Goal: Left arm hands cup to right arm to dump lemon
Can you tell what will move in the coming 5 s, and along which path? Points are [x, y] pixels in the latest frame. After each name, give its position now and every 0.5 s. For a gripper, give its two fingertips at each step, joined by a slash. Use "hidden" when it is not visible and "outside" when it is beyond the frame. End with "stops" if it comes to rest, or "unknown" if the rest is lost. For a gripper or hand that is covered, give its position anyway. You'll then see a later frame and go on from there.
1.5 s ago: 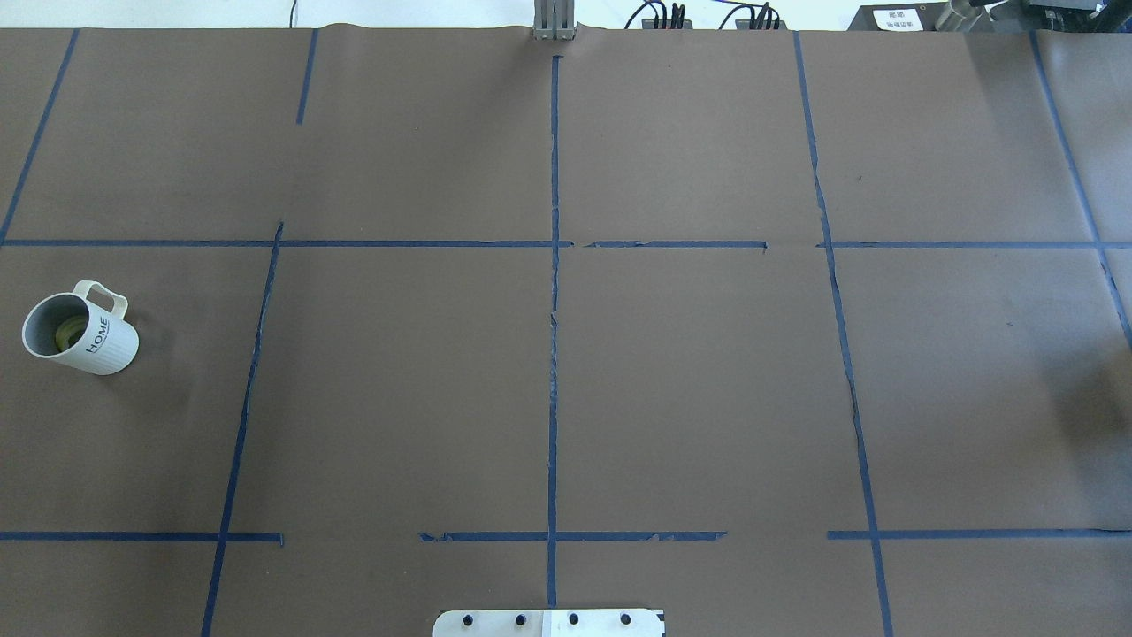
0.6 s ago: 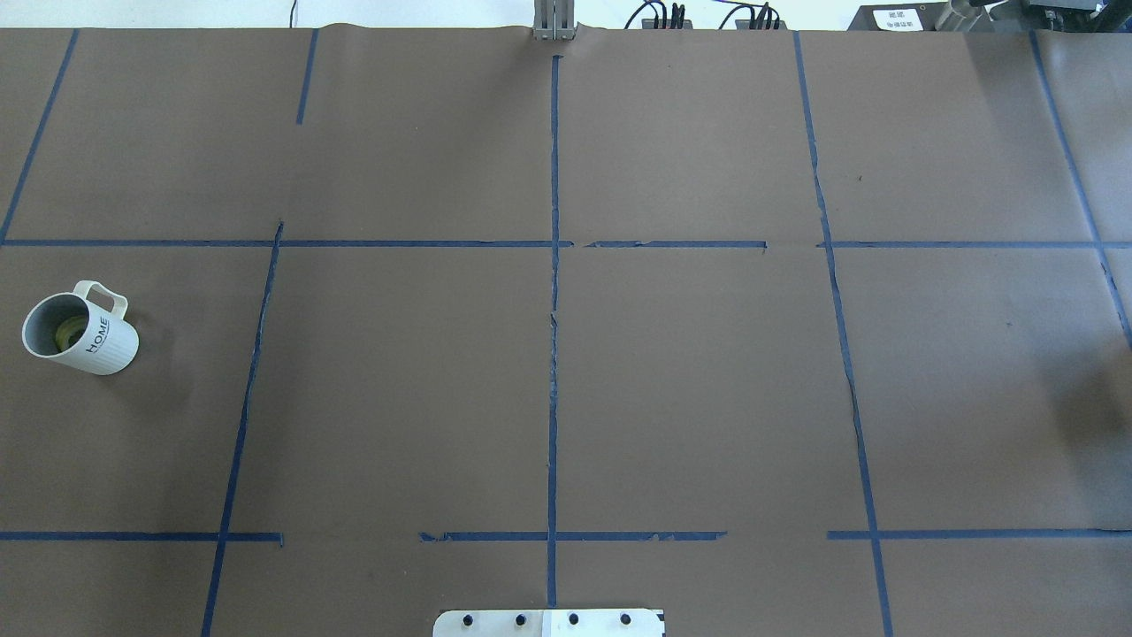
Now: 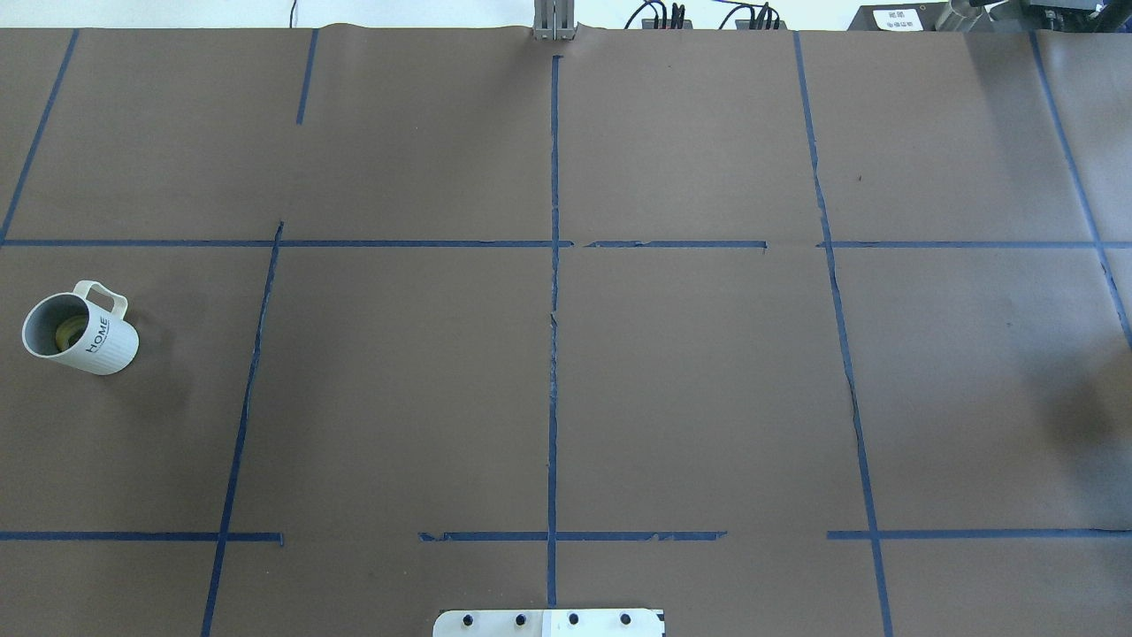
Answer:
white mug: [81, 331] [81, 331] [81, 331] [81, 331] [81, 332] [81, 341] [71, 307] [111, 251] [205, 213] [310, 211] [391, 219]
lemon slice: [71, 333] [71, 333] [71, 333] [71, 333] [71, 333] [73, 336] [63, 306] hidden hidden hidden hidden
robot's left gripper: outside outside outside outside/[40, 336] outside/[59, 344] [33, 336]/[40, 336] [15, 311]/[18, 311] [43, 264]/[46, 263] [144, 227]/[146, 224] [288, 233]/[290, 230] [384, 246]/[385, 243]
robot's right gripper: outside outside outside outside outside outside outside outside [1001, 223]/[1043, 178] [839, 204]/[876, 157] [700, 232]/[742, 179]

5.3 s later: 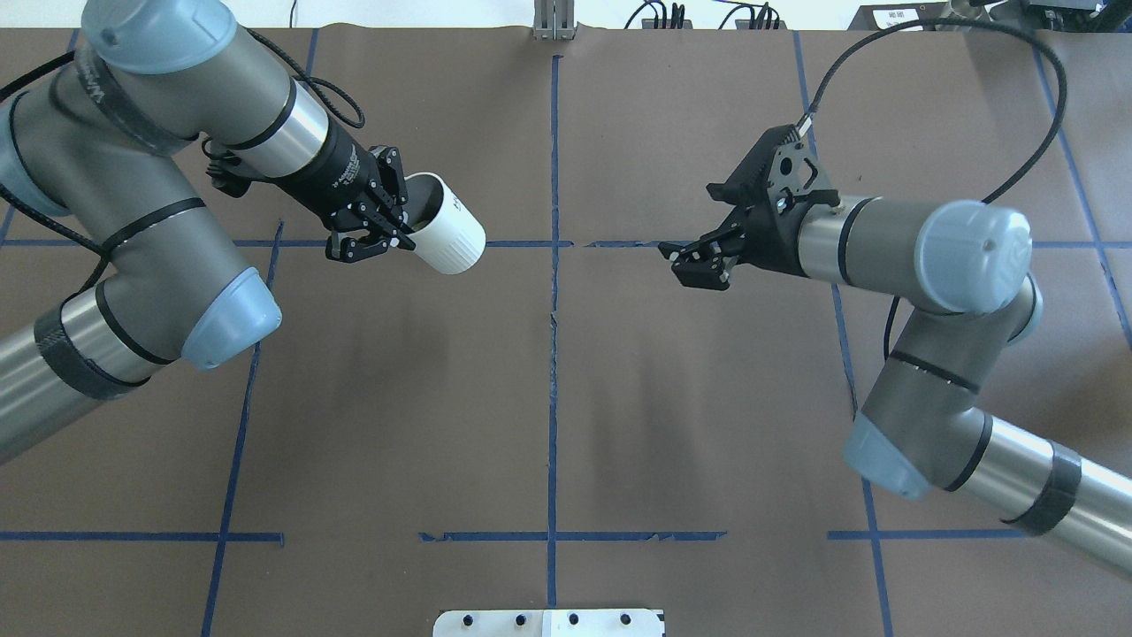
white mug: [440, 223] [502, 231] [549, 238] [565, 248] [578, 260] [585, 269] [586, 270] [585, 269] [589, 267] [630, 250] [705, 217]
lemon slice: hidden hidden hidden hidden hidden hidden hidden [586, 281] [591, 279] [631, 263] [704, 230]
robot's left gripper: [425, 242]/[426, 239] [479, 247]/[480, 244] [524, 264]/[524, 261] [545, 276]/[545, 272] [552, 290]/[553, 286] [558, 298]/[559, 295] [564, 307]/[566, 302] [519, 328]/[542, 272] [405, 312]/[455, 244] [312, 294]/[382, 264] [204, 294]/[278, 305]
robot's right gripper: [632, 261]/[678, 206] [562, 298]/[614, 241] [557, 307]/[609, 251] [556, 308]/[607, 253] [556, 308]/[607, 252] [556, 308]/[607, 252] [557, 305]/[607, 251] [562, 304]/[609, 253] [566, 303]/[612, 253] [616, 284]/[665, 241] [728, 229]/[782, 195]

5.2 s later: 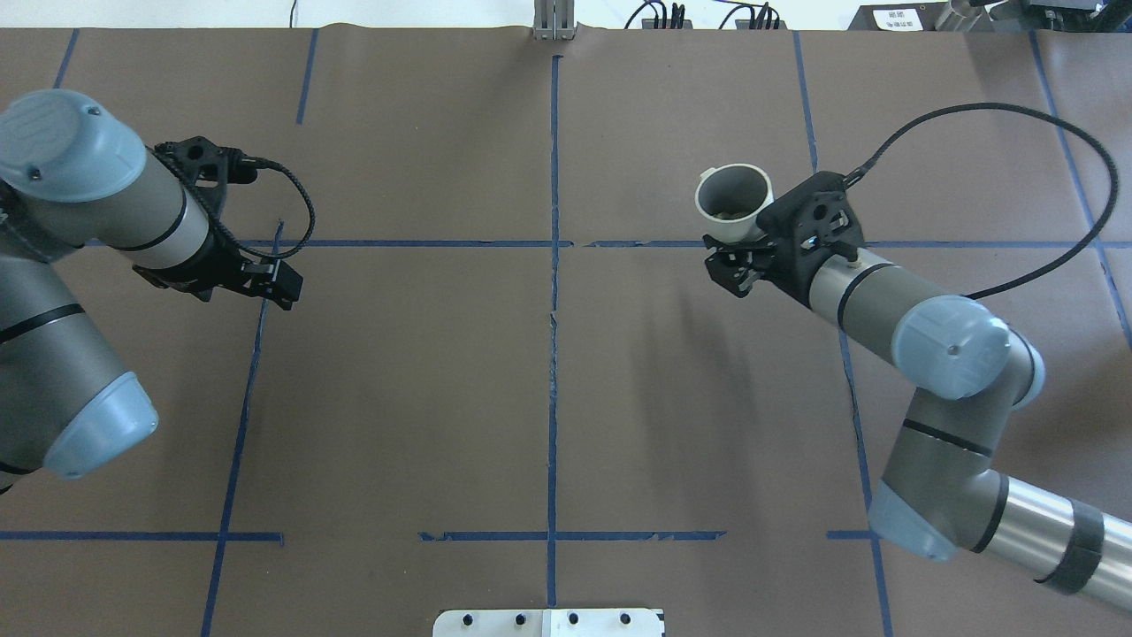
white mug: [734, 203] [926, 183] [1090, 237] hidden hidden hidden hidden hidden hidden hidden hidden
robot's left gripper: [192, 293]/[265, 308] [192, 291]/[268, 300] [200, 293]/[275, 298] [205, 294]/[280, 298] [206, 293]/[281, 298] [206, 293]/[281, 298] [207, 293]/[282, 298] [211, 301]/[286, 306] stops
robot's right gripper: [777, 216]/[834, 182] [946, 233]/[1007, 198] [1100, 275]/outside outside outside outside outside outside outside outside outside

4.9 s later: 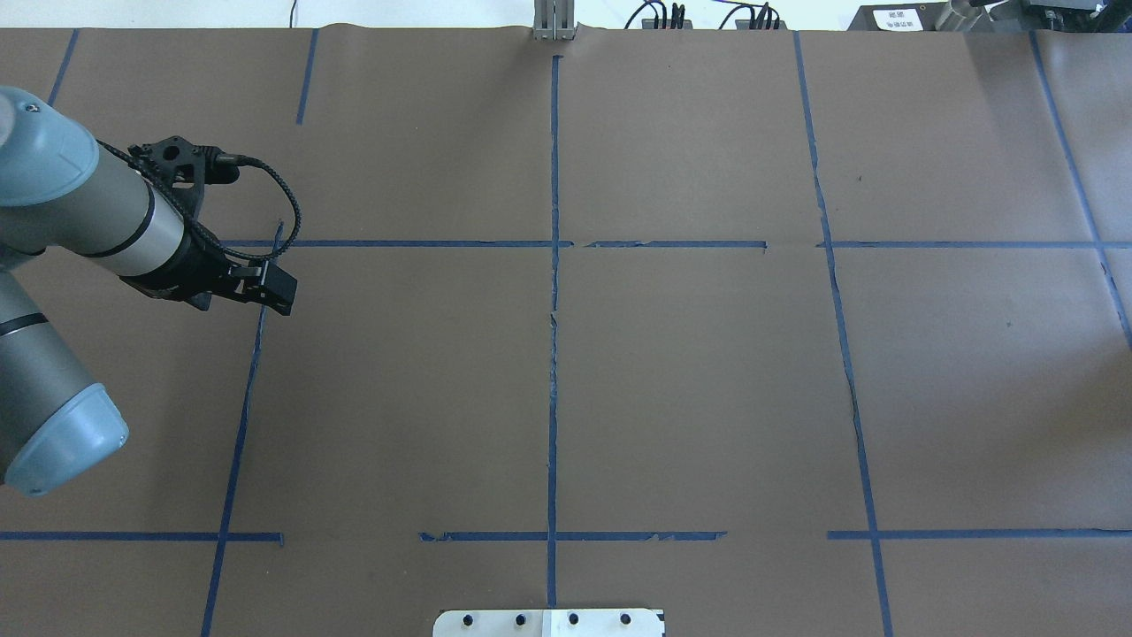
white mug: hidden hidden hidden hidden hidden hidden hidden [1127, 177] [1082, 134] [937, 124] [785, 171]
robot's left gripper: [212, 303]/[286, 307] [211, 302]/[286, 307] [211, 303]/[285, 307] [211, 303]/[286, 308] [210, 303]/[285, 308] [209, 304]/[284, 308] [208, 305]/[283, 309] [226, 307]/[300, 312] [268, 310]/[340, 317] [271, 320]/[347, 324] [292, 307]/[369, 301]
robot's right gripper: outside outside outside outside outside outside outside outside [1065, 163]/[1115, 140] [906, 159]/[958, 131] [715, 210]/[769, 179]

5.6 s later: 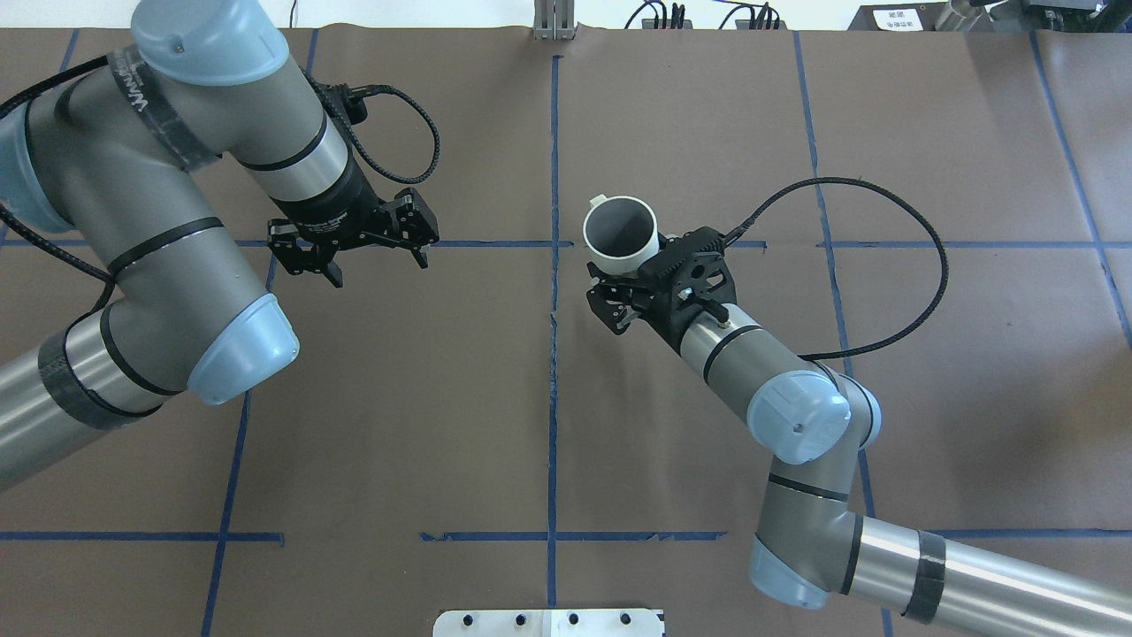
white mug: [621, 235] [580, 232] [572, 233] [564, 240] [555, 248] [553, 250] [552, 251] [550, 255] [550, 256] [548, 257] [529, 239]
robot's left gripper: [342, 281]/[419, 264] [416, 271]/[493, 246] [466, 269]/[537, 235] [480, 266]/[549, 232] [482, 274]/[547, 242] [496, 276]/[539, 255] [511, 271]/[527, 263] [511, 271]/[526, 263] [514, 269]/[517, 268] [513, 268]/[516, 267] [491, 243]/[494, 242]
robot's right gripper: [593, 263]/[647, 232] [551, 260]/[607, 229] [544, 260]/[599, 230] [534, 269]/[590, 238] [526, 270]/[583, 240] [527, 271]/[584, 240] [526, 274]/[583, 243] [523, 279]/[579, 248] [522, 284]/[584, 249] stops

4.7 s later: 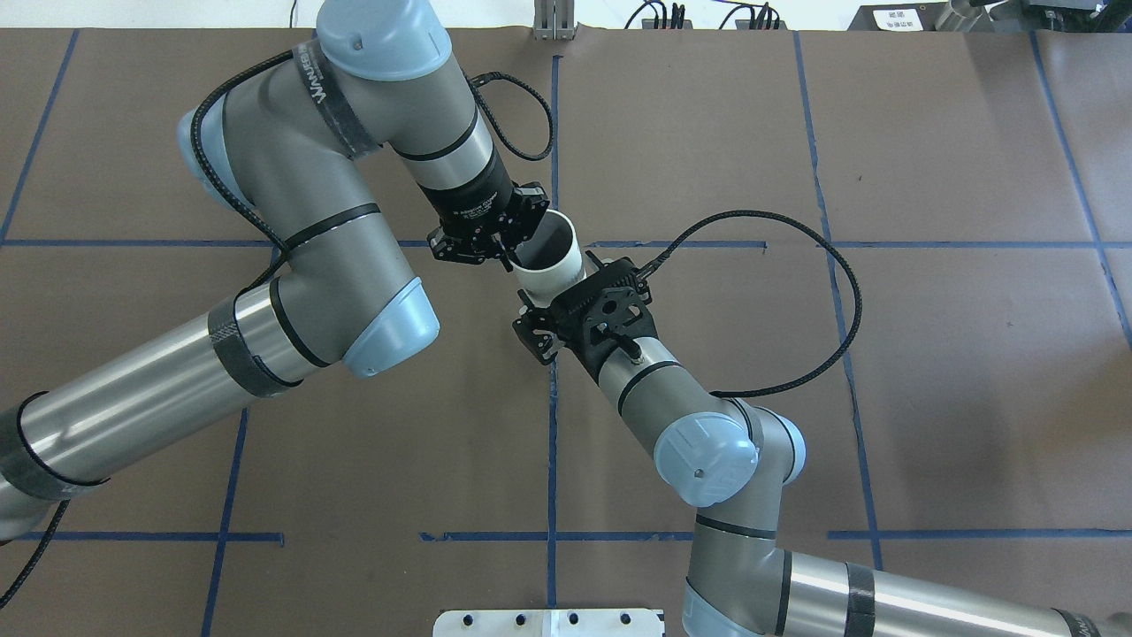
white mug: [547, 257] [487, 205] [374, 153] [259, 156] [169, 183] [72, 235] [45, 286] [67, 305] [80, 319] [84, 329] [88, 339]
robot's left gripper: [507, 263]/[510, 261] [464, 205]/[467, 204] [347, 153]/[349, 152] [207, 151]/[210, 151] [96, 178]/[100, 179] [17, 227]/[21, 227] outside [17, 305]/[20, 305] [51, 328]/[54, 328] [52, 334]/[55, 334] [48, 337]/[51, 338]
robot's right gripper: [522, 291]/[584, 256] [521, 293]/[583, 257] [510, 284]/[574, 248] [529, 257]/[592, 225] [607, 206]/[669, 179] [767, 160]/[828, 141] [927, 159]/[985, 142] [1024, 161]/[1085, 141] [1114, 193]/outside [1124, 203]/outside [1126, 207]/outside

